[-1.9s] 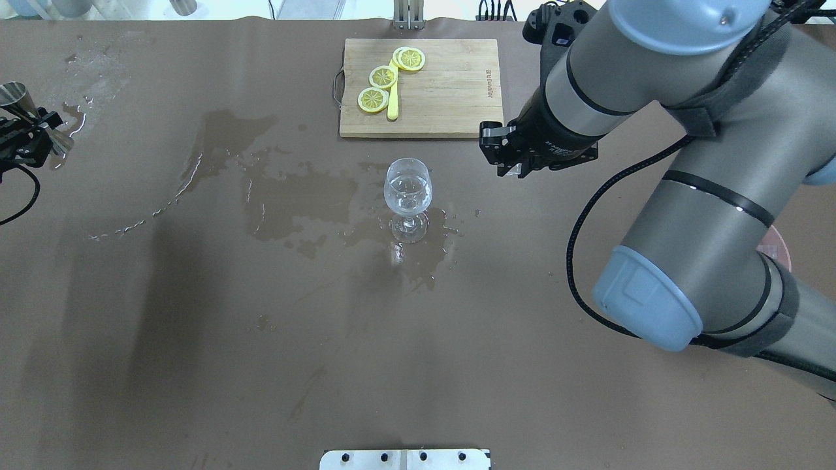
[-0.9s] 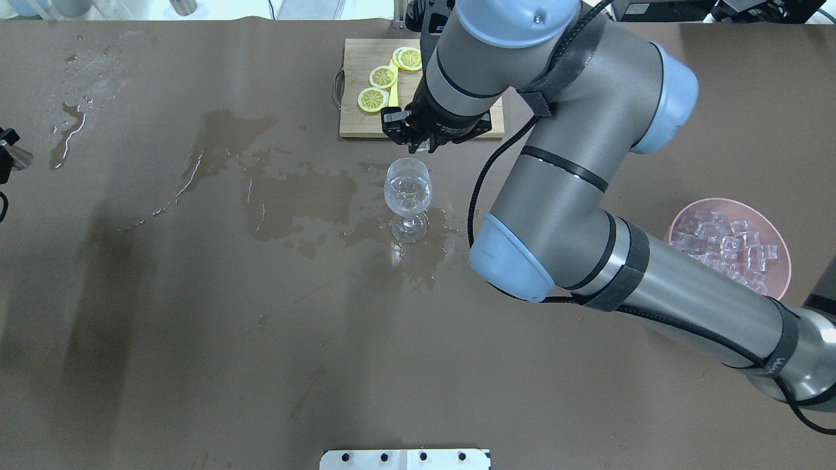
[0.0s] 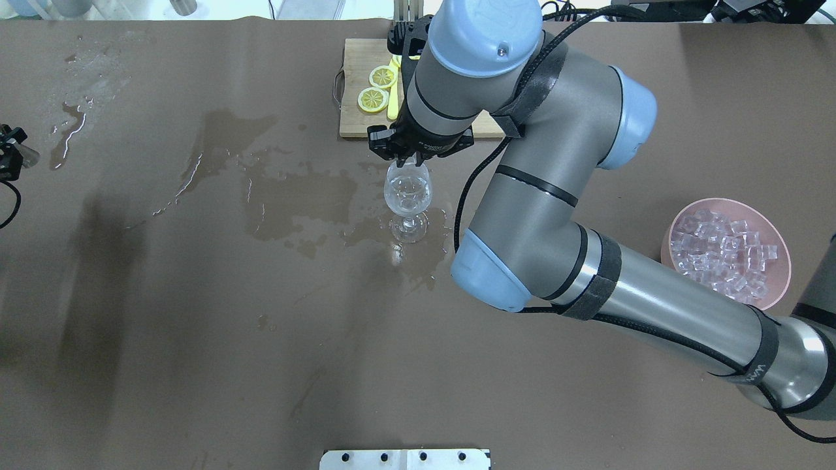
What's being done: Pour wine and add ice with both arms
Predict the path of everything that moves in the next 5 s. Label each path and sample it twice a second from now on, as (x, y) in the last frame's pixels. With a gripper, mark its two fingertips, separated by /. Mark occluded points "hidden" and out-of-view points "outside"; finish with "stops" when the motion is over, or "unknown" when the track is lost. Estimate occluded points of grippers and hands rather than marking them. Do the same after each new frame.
steel jigger: (5, 136) (9, 139) (16, 146) (21, 152) (23, 156) (25, 161) (24, 164) (24, 164) stops
clear ice cube: (409, 161) (409, 190) stops
robot's left gripper: (15, 129)/(26, 131) (18, 133)/(29, 135) (25, 141)/(36, 144) (33, 151)/(44, 154) (35, 155)/(46, 158) (35, 158)/(46, 161) (34, 161)/(45, 164) stops
robot's right gripper: (404, 162)/(418, 161) (394, 162)/(428, 160) (399, 155)/(433, 153) (439, 133)/(479, 134) (529, 126)/(569, 128) (662, 132)/(700, 131) (766, 148)/(805, 144) outside outside outside outside

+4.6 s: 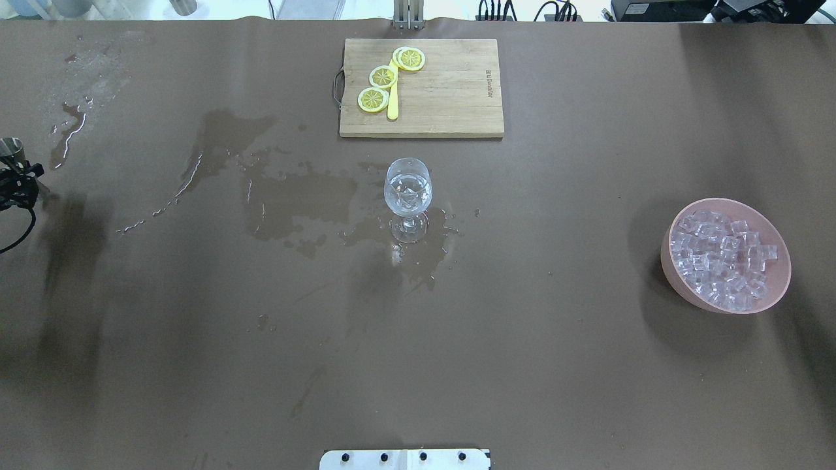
robot's left gripper: (34, 166)/(44, 168) (33, 167)/(43, 170) (33, 167)/(43, 170) (33, 167)/(43, 170) (31, 167)/(41, 169) (25, 169)/(35, 171) (23, 170)/(33, 172) (23, 169)/(33, 172) (23, 168)/(35, 172) (18, 166)/(40, 173) (14, 164)/(44, 173)

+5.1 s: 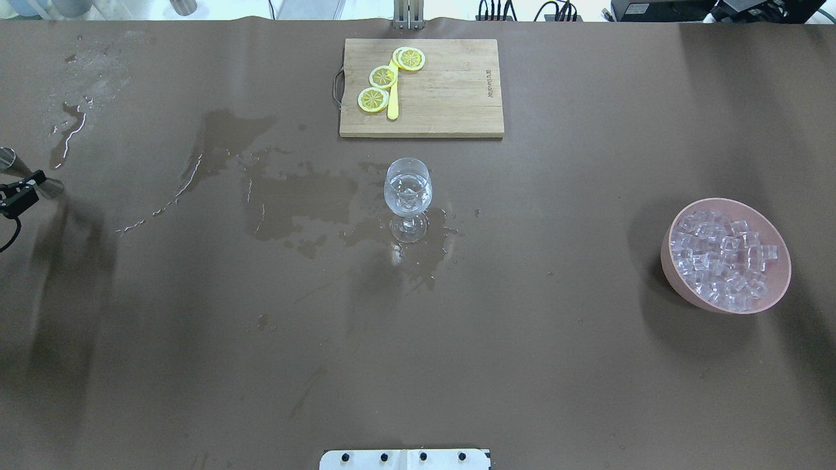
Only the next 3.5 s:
robot's left gripper: (12, 164)/(44, 173) outside/(24, 200) outside/(3, 210) outside outside outside outside outside

